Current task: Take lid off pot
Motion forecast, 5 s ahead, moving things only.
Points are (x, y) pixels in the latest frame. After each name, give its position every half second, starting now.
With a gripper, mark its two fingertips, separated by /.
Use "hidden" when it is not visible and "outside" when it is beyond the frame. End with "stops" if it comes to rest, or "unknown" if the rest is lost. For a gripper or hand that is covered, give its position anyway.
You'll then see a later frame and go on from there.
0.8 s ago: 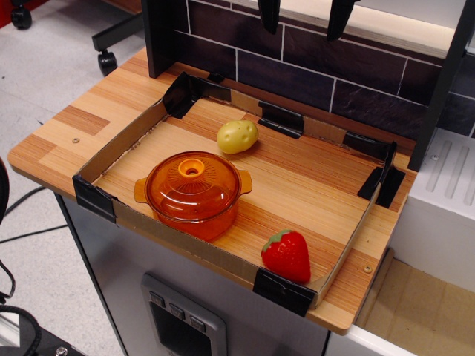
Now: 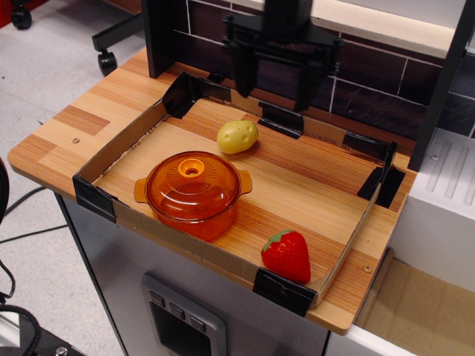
orange transparent pot lid: (193, 185) (193, 185) (193, 186) (194, 187) (195, 187) (211, 173) (238, 149) (281, 156) (320, 180) (326, 192) (324, 191)
black robot gripper: (244, 96)/(301, 111) (212, 120)/(263, 138) (191, 138)/(237, 158) (188, 149)/(225, 167) (185, 159)/(213, 176) (200, 149)/(226, 164) (229, 126)/(256, 137) (272, 134)/(300, 144) (311, 159)/(340, 169) (301, 166)/(347, 181) (278, 126)/(331, 142)

